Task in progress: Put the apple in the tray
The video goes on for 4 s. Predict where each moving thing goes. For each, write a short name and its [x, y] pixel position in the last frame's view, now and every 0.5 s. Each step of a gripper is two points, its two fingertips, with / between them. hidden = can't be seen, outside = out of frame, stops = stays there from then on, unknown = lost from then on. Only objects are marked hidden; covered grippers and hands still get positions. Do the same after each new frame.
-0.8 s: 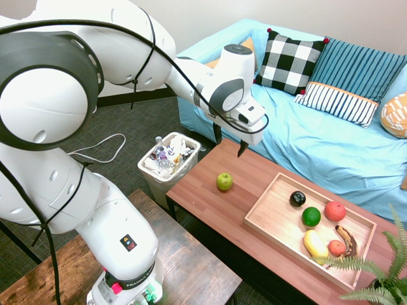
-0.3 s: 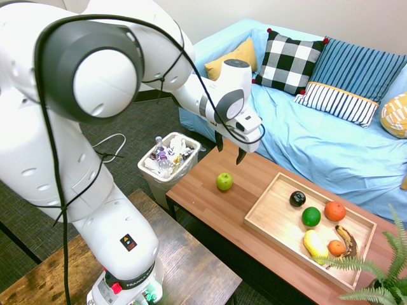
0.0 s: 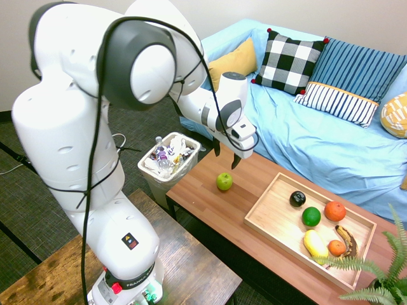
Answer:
green apple: [224, 182] [224, 182] [224, 182] [227, 180] [242, 179] [274, 193] [292, 216] [294, 223] [293, 225]
robot gripper: [217, 156]/[232, 169] [216, 171]/[229, 183] [216, 175]/[228, 188] [219, 176]/[230, 188] [235, 175]/[245, 187] [267, 188]/[276, 202] [285, 211]/[294, 225] [286, 218]/[295, 234] [290, 213]/[302, 232]

